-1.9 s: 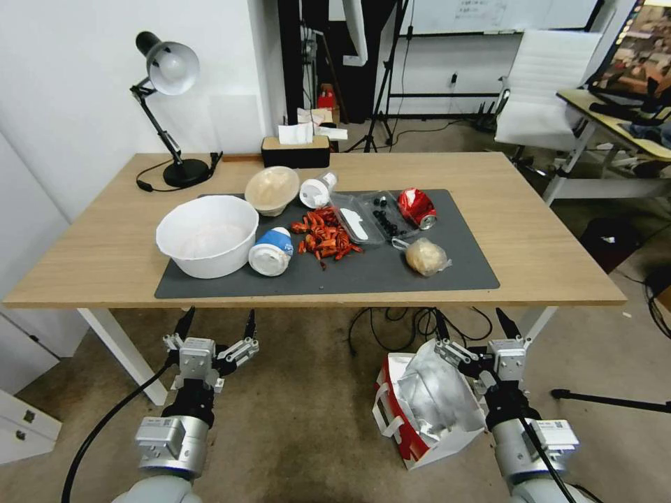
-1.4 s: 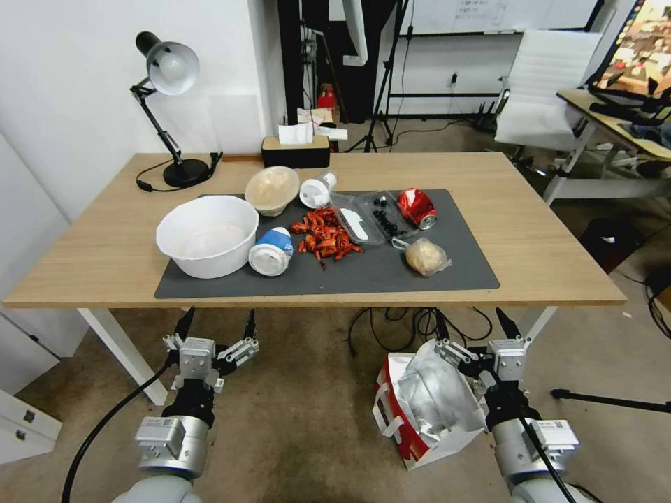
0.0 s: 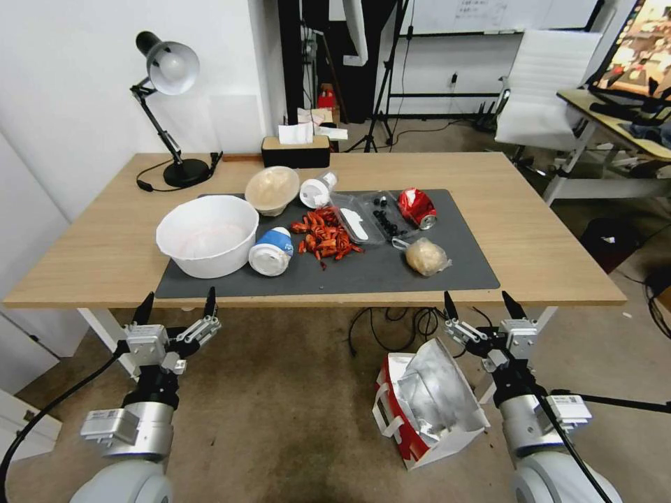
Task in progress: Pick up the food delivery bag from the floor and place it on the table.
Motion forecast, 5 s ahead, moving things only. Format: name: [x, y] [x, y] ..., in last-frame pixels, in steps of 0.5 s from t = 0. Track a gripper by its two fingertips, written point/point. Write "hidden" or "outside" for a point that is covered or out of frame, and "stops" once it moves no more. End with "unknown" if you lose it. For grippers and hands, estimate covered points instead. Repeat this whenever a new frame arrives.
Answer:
red and white food delivery bag: [430, 405] [431, 403] [432, 401] [433, 399] [435, 397] [436, 394] [437, 391] [439, 388] [441, 385] [443, 382] [445, 379]
robot's left gripper: [154, 293]/[212, 288] [156, 304]/[214, 300] [157, 305]/[216, 301] [163, 306]/[220, 304] stops

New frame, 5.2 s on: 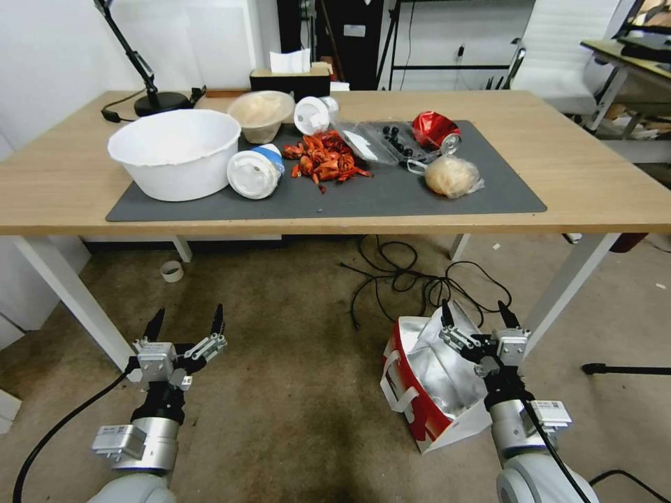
red and white food delivery bag: [446, 378] [448, 375] [451, 372] [454, 369] [457, 366] [460, 362] [463, 358] [466, 353] stops
robot's right gripper: [498, 302]/[444, 301] [499, 302]/[445, 301] [494, 303]/[440, 303] [492, 304]/[438, 304] [493, 306]/[439, 306] [492, 307]/[439, 308] [492, 308]/[439, 308] [492, 307]/[439, 307] [492, 307]/[439, 308] [497, 300]/[443, 301] [536, 281]/[482, 288]

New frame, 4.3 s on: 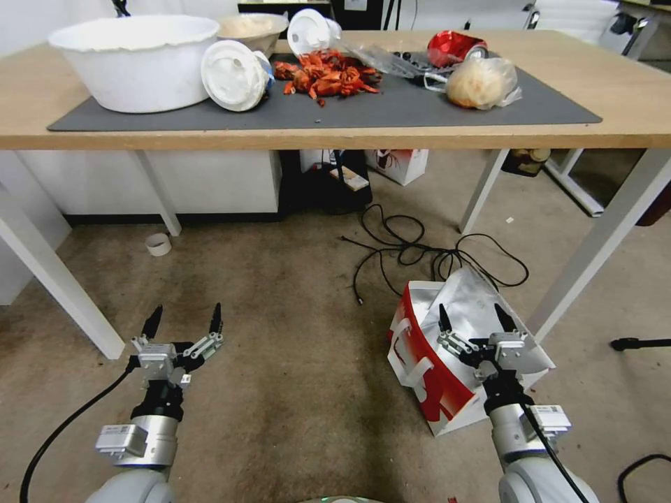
red and white food delivery bag: [467, 353] [467, 353] [467, 353] [467, 353] [467, 353] [467, 353] [467, 353] [442, 357] [418, 361] [379, 380] [368, 397]
robot's right gripper: [495, 304]/[441, 305] [509, 288]/[454, 292] [556, 280]/[506, 292] [534, 292]/[492, 307] [515, 294]/[477, 312] [517, 306]/[481, 321] [513, 313]/[493, 321] [492, 319]/[492, 319] [430, 284]/[430, 284] [390, 291]/[390, 291] [375, 295]/[375, 295]

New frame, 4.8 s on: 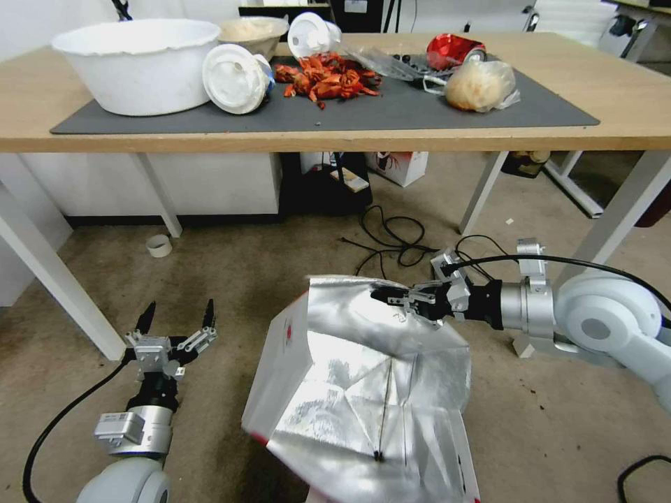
red and white food delivery bag: [363, 396] [375, 399] [383, 400] [382, 404] [379, 408] stops

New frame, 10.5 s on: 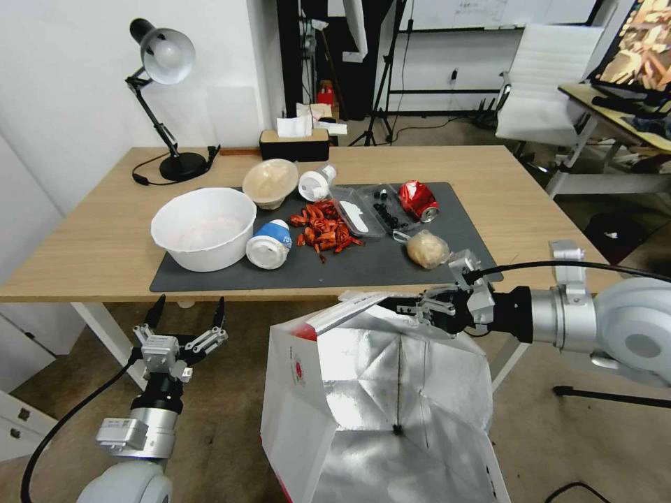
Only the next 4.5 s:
red and white food delivery bag: [382, 406] [379, 316] [451, 134] [545, 121] [542, 136] [538, 151] [535, 166] [541, 169] stops
robot's right gripper: [381, 303]/[381, 303] [400, 210]/[400, 210] [551, 0]/outside [630, 70]/[630, 70] [617, 94]/[617, 94] [632, 57]/[632, 57] [608, 126]/[608, 126] [610, 140]/[610, 139] [614, 146]/[614, 145] [616, 147]/[607, 139]

